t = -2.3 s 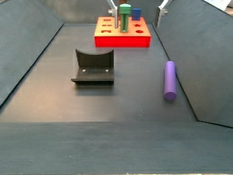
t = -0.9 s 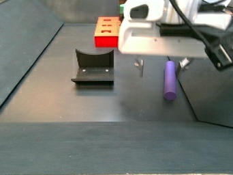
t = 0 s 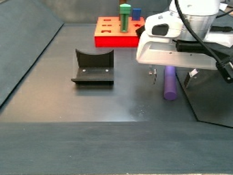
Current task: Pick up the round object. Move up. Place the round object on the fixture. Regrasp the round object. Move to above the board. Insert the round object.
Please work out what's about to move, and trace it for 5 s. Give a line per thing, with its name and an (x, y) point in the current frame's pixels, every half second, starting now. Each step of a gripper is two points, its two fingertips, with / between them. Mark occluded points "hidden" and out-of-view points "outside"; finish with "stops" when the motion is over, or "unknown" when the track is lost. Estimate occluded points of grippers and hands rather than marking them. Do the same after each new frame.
purple cylinder: (170, 80) (170, 80) (161, 78) (153, 76) (151, 74) (150, 71) (151, 63) (154, 50) (157, 36) (161, 19) (142, 2)
gripper: (154, 83)/(183, 85) (148, 82)/(176, 86) (137, 86)/(164, 90) (142, 87)/(158, 90) (145, 87)/(157, 88) (142, 85)/(155, 86) (143, 77)/(156, 79) (144, 65)/(158, 67) (147, 51)/(162, 53) (149, 31)/(166, 34) (132, 11)/(147, 13)

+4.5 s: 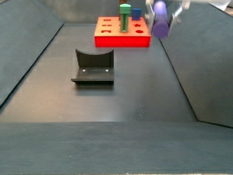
purple cylinder: (161, 19) (142, 2) (128, 1) (116, 2) (107, 6) (100, 16) (98, 29) (95, 39) hidden hidden hidden
gripper: (149, 31)/(166, 34) (132, 11)/(147, 13) (119, 2)/(134, 4) (107, 0)/(122, 2) (98, 20)/(113, 21) (90, 22)/(105, 22) (87, 30)/(101, 30) (89, 51)/(102, 51) (89, 69)/(100, 68) (80, 70)/(106, 70) (77, 54)/(105, 54)

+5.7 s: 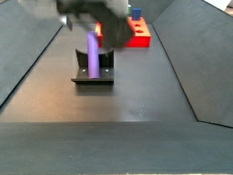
purple cylinder: (93, 55) (93, 55) (93, 55) (93, 55) (93, 55) (93, 55) (93, 55) (93, 55) (93, 55) (94, 55) (92, 36)
gripper: (72, 28)/(102, 28) outside outside outside outside outside outside (77, 7)/(107, 5) (79, 30)/(107, 29) (87, 46)/(102, 45) (86, 26)/(99, 26)

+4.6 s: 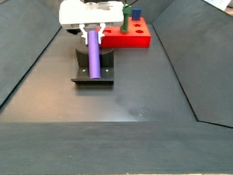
purple cylinder: (94, 55) (91, 32) (88, 13) hidden hidden hidden hidden hidden hidden (121, 2) (121, 7)
gripper: (89, 46)/(100, 45) (85, 22)/(98, 22) outside outside outside outside outside outside outside outside outside

